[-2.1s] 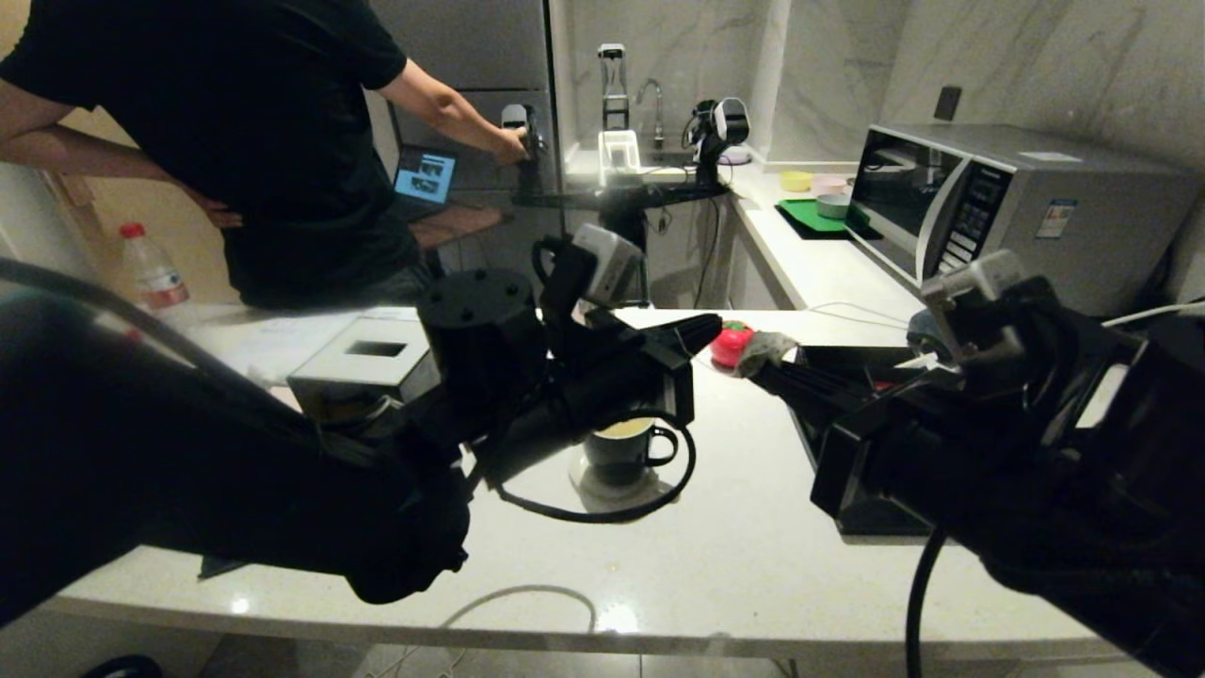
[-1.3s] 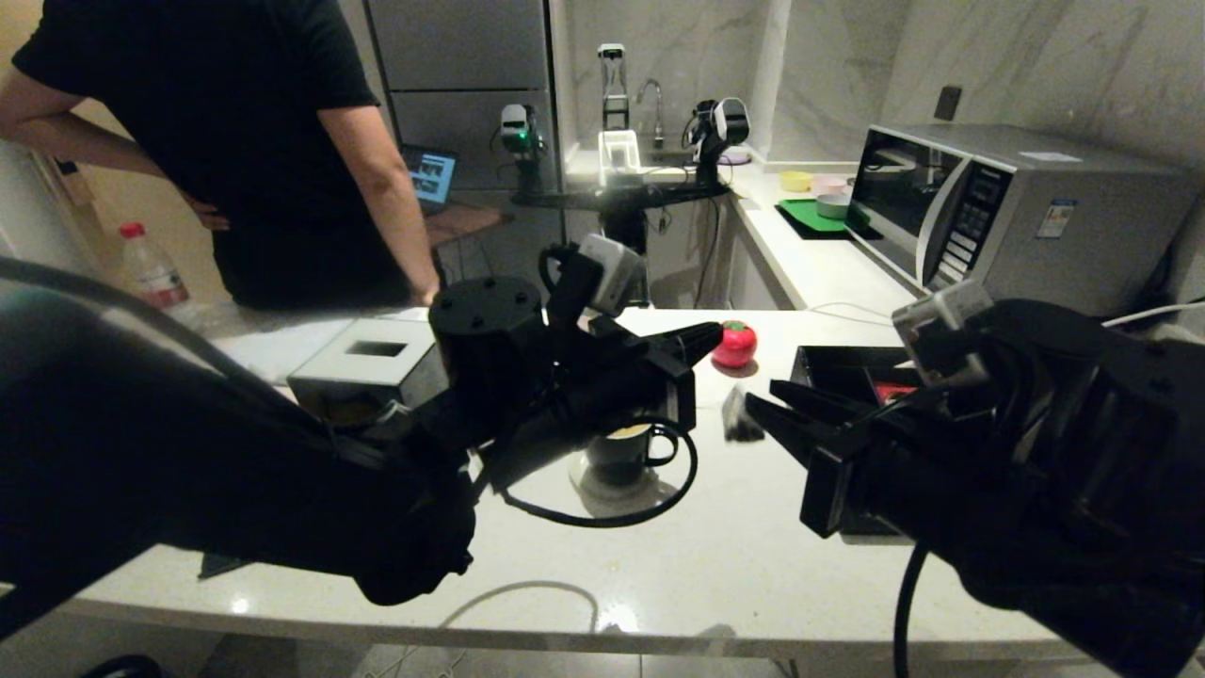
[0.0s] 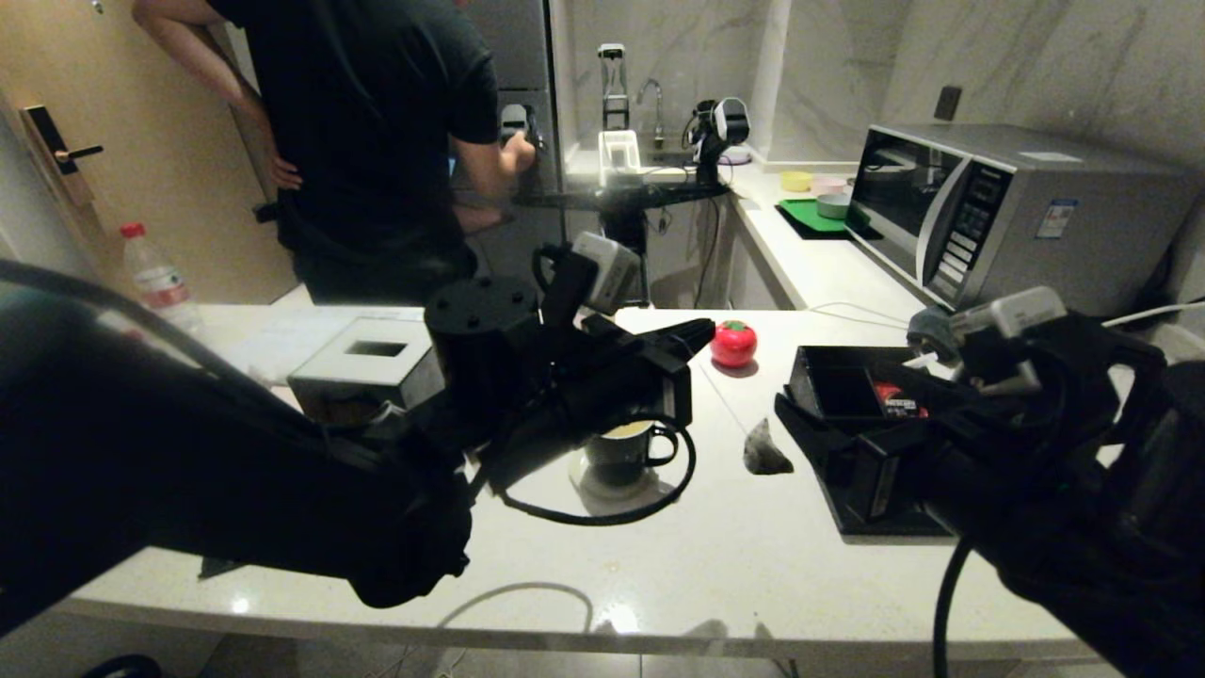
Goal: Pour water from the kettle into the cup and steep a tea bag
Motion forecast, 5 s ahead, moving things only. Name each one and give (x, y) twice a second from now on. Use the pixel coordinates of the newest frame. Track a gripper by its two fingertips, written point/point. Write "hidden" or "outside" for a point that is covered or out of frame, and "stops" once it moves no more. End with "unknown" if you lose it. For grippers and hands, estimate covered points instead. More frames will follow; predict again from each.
tea bag: (764, 450) (713, 462) (739, 462) (757, 463) (747, 469) (718, 480) (716, 478) (721, 473) (726, 468) (683, 454) (666, 431)
robot's left gripper: (710, 325)/(712, 326) (712, 323)/(714, 324) (709, 336)/(712, 337) (712, 338)/(714, 339) (713, 340)/(716, 341) (713, 339)/(716, 340) (713, 339)/(715, 340) (712, 333)/(715, 334) (705, 338)/(708, 339) (688, 332)/(691, 333) (664, 332)/(666, 333)
robot's right gripper: (782, 397)/(890, 368) (861, 395)/(919, 380) (962, 401)/(965, 401) (1091, 444)/(1094, 444) outside outside outside outside outside outside outside

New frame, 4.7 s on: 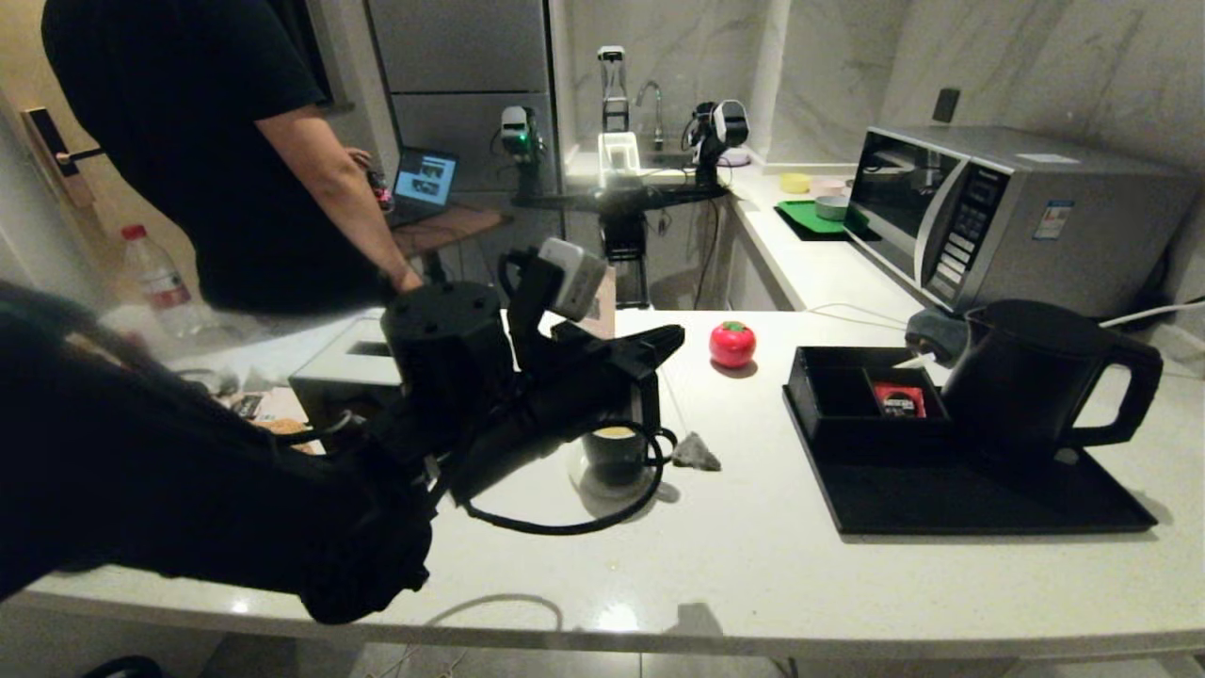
tea bag: (695, 454) (640, 411) (606, 411) (663, 402) (650, 403) (631, 405) (616, 411) (607, 427) (610, 440) (607, 424) (604, 422)
robot's left gripper: (677, 330)/(679, 331) (656, 320)/(658, 321) (653, 311)/(655, 312) (650, 319)/(652, 320) (642, 314)/(644, 315) (635, 303)/(637, 304) (623, 309)/(625, 309) (623, 340)/(624, 340) (621, 368)/(622, 369) (623, 338)/(625, 339) (621, 304)/(623, 304)

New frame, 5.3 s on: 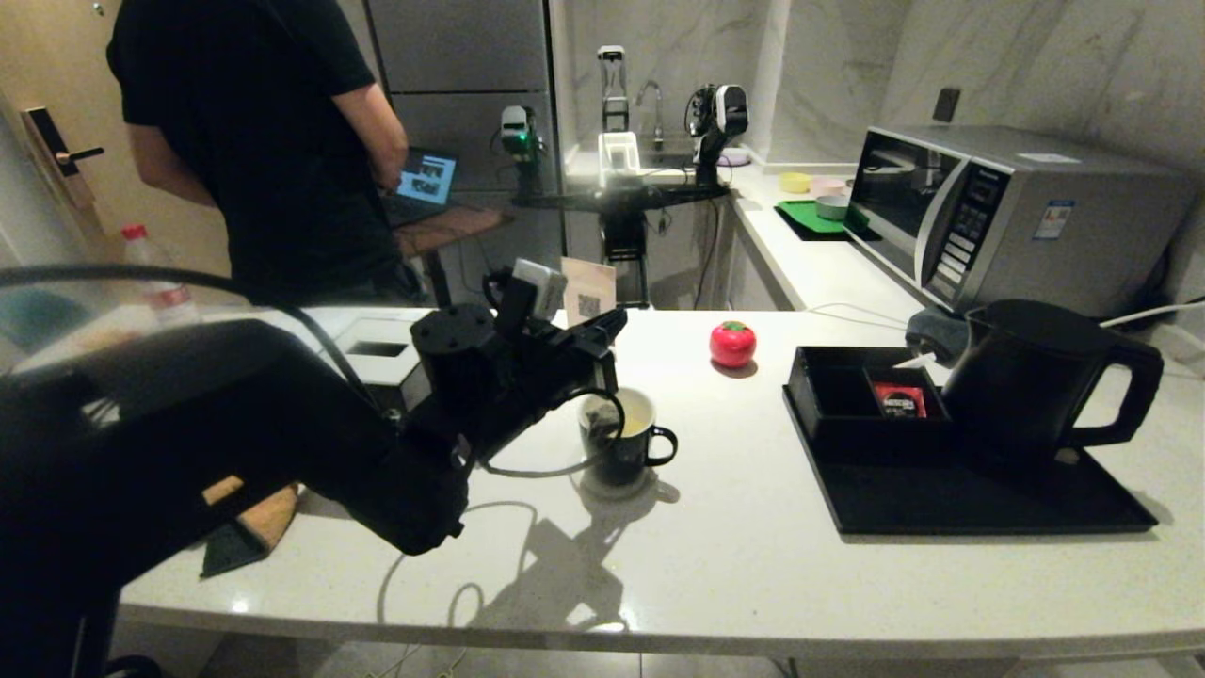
robot's left gripper: (621, 313)/(623, 314) (626, 355)/(628, 356) (626, 368)/(628, 369) (619, 326)/(621, 327) (613, 287)/(614, 287) (614, 318)/(616, 318) (618, 361)/(620, 362) (618, 373)/(620, 373) (617, 339)/(619, 339) (604, 311)/(606, 311) (591, 302)/(593, 303)

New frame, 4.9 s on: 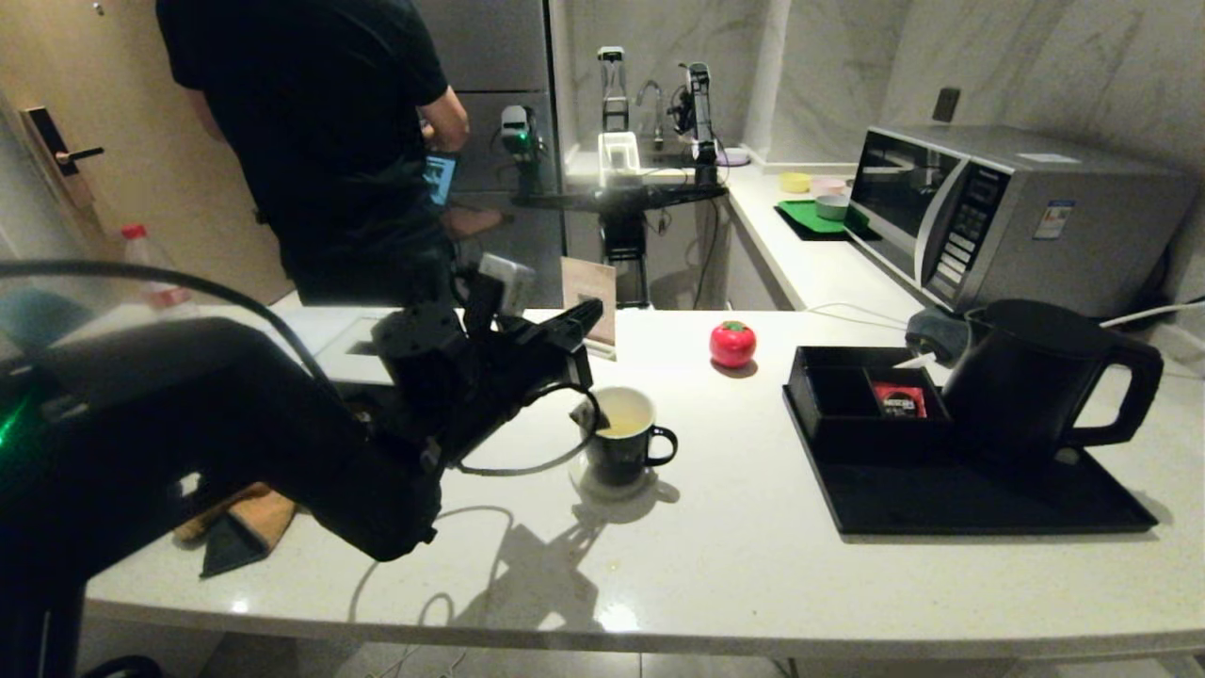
tea bag: (589, 414) (575, 411) (544, 394) (524, 375) (493, 351) (430, 327) (379, 321) (353, 319) (337, 320) (310, 321) (301, 325)
robot's left gripper: (595, 304)/(597, 305) (578, 298)/(581, 299) (547, 285)/(549, 285) (524, 255)/(526, 255) (490, 219)/(492, 219) (427, 191)/(430, 191) (374, 187)/(377, 187) (345, 199)/(347, 199) (334, 203)/(336, 203) (293, 202)/(295, 202) (273, 198)/(275, 199)

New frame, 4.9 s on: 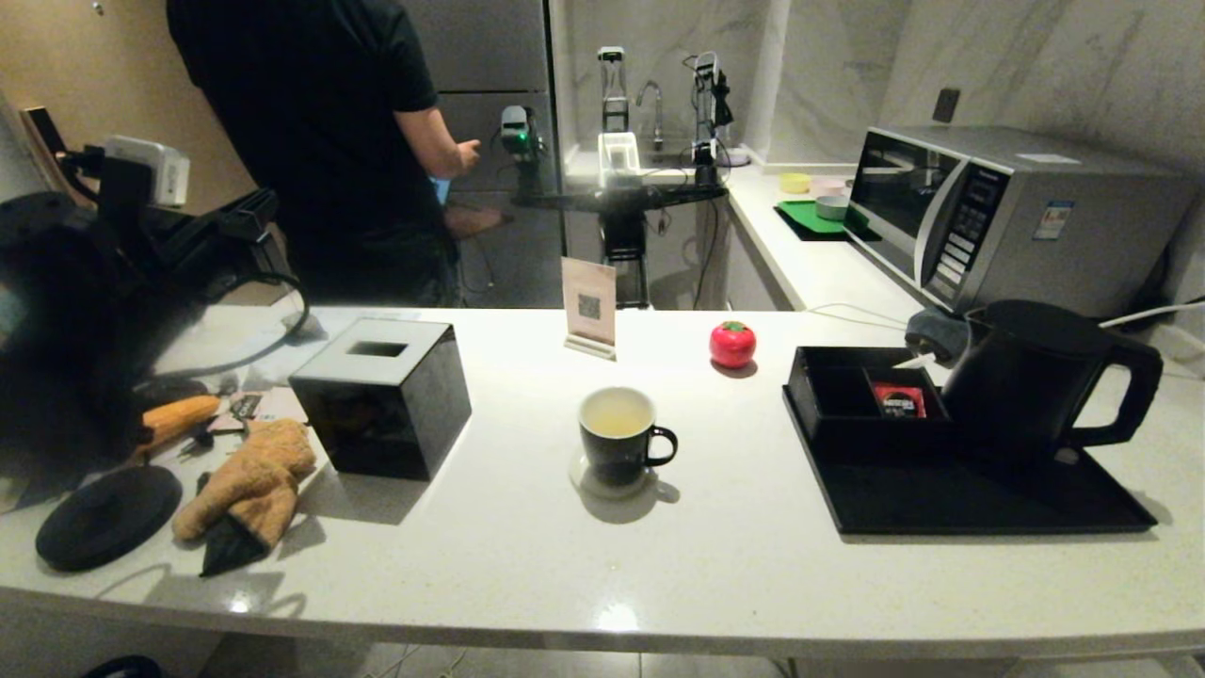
tea bag: (298, 326) (320, 317) (332, 326) (362, 340) (368, 343) (360, 342) (359, 341) (363, 344) (367, 345) stops
robot's left gripper: (272, 199)/(275, 200) (295, 190)/(298, 190) (327, 202)/(329, 202) (364, 234)/(366, 235) (363, 249)/(365, 250) (333, 238)/(335, 239) (332, 236)/(334, 237) (348, 236)/(350, 237) (372, 254)/(374, 254) stops

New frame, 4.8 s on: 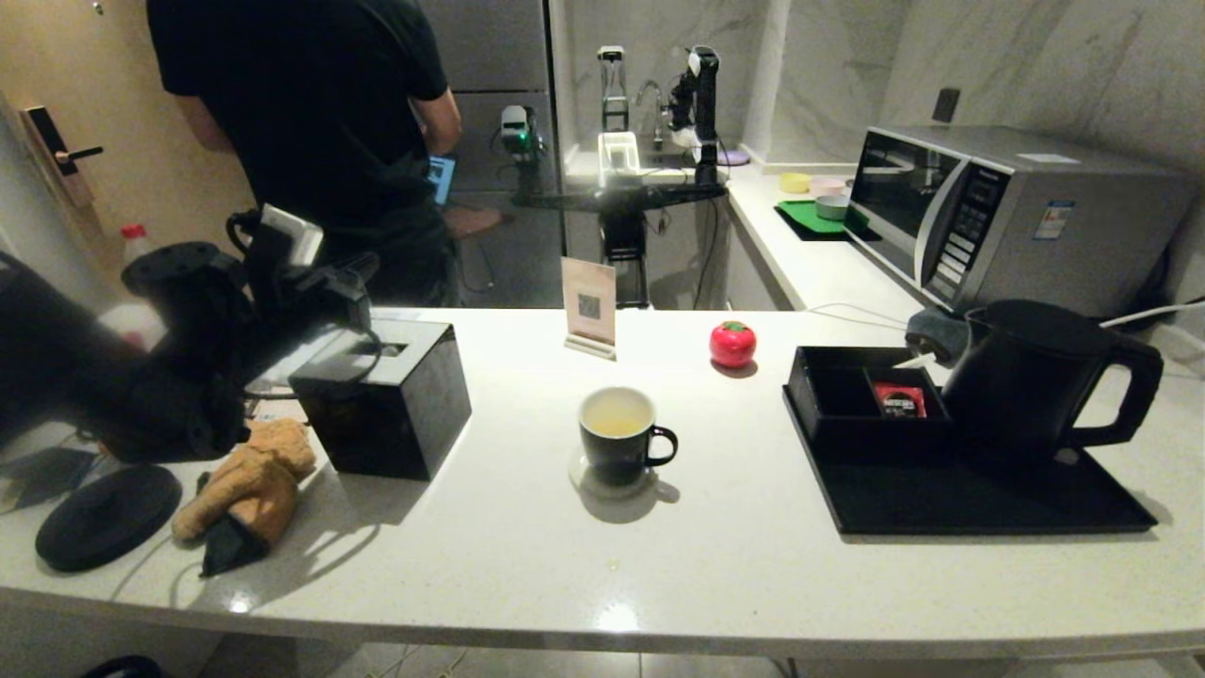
robot's left gripper: (373, 258)/(375, 259) (382, 262)/(384, 263) (379, 271)/(396, 277) (347, 260)/(400, 279) (323, 265)/(389, 295) (327, 275)/(393, 315) (319, 256)/(386, 306) (311, 254)/(375, 311) (311, 294)/(358, 361) (296, 288)/(343, 357) (325, 269)/(377, 334)

